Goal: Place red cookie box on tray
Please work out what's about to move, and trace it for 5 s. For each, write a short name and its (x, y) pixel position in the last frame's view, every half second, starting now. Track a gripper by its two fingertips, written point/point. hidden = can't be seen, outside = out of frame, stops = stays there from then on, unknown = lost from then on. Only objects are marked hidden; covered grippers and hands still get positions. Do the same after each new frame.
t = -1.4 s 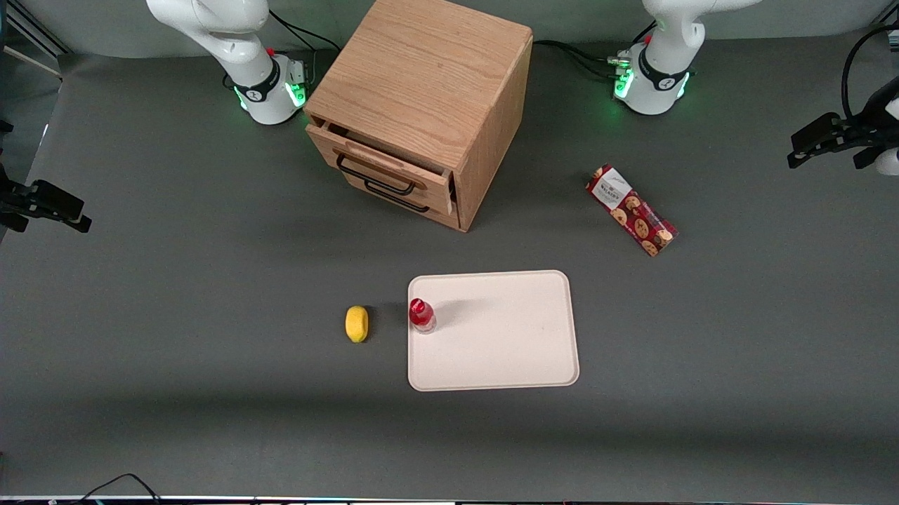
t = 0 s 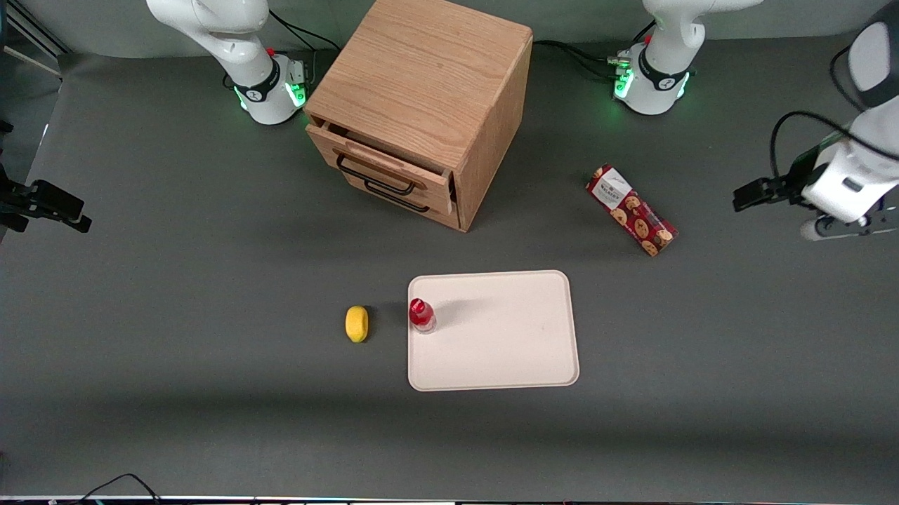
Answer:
red cookie box: (632, 210) (632, 210) (632, 210) (632, 210) (631, 210) (631, 214) (635, 238) (630, 285) (571, 321) (563, 325) (555, 330)
gripper: (737, 207)/(787, 200) (684, 238)/(720, 219) (640, 233)/(668, 211) (627, 223)/(654, 202) (630, 217)/(639, 210) (632, 215)/(634, 214) (641, 239)/(644, 238) (634, 293)/(637, 293) (565, 333)/(568, 333) (552, 337)/(561, 338) (555, 347)/(595, 350)

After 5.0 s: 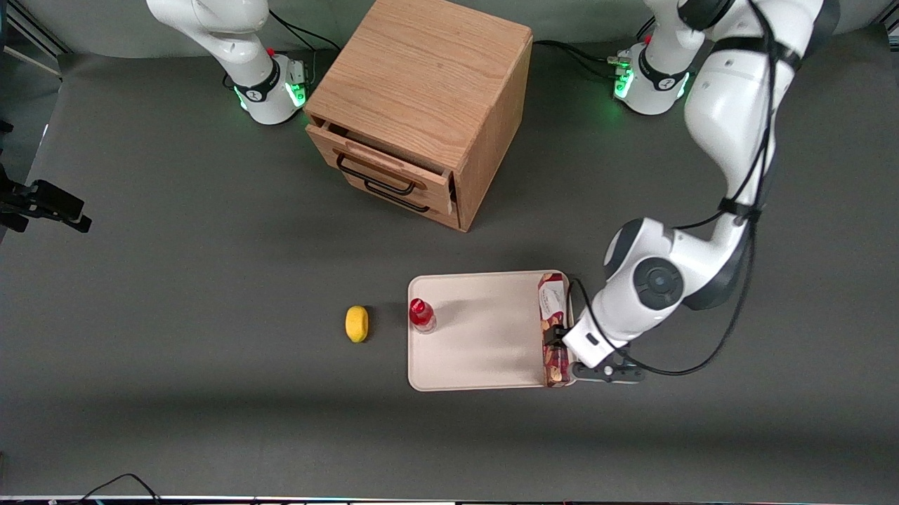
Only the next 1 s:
gripper: (554, 347)/(592, 350) (672, 291)/(727, 288) (748, 211)/(811, 207)

